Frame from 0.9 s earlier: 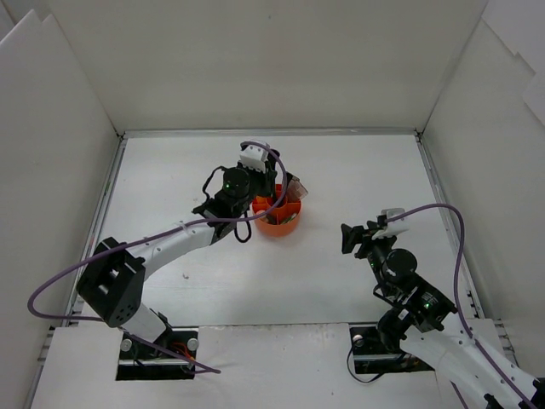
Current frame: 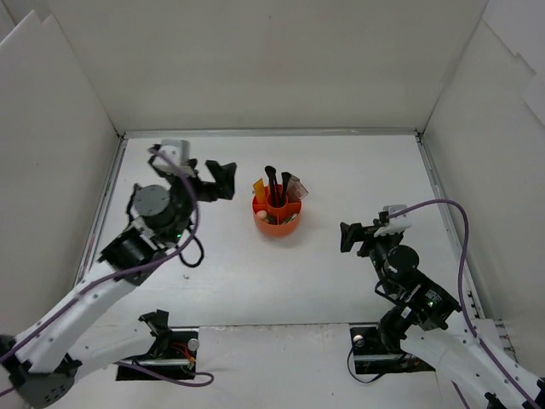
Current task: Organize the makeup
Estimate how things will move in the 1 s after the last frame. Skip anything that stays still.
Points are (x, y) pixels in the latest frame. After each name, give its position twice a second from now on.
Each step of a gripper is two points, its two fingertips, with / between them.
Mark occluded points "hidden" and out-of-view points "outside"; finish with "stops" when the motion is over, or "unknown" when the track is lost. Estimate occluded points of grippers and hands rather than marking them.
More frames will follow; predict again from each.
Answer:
robot's left gripper: (198, 160)/(233, 163) (117, 207)/(157, 203) (123, 211)/(164, 209)
robot's right gripper: (341, 223)/(369, 220) (347, 224)/(379, 223) (350, 223)/(382, 223)

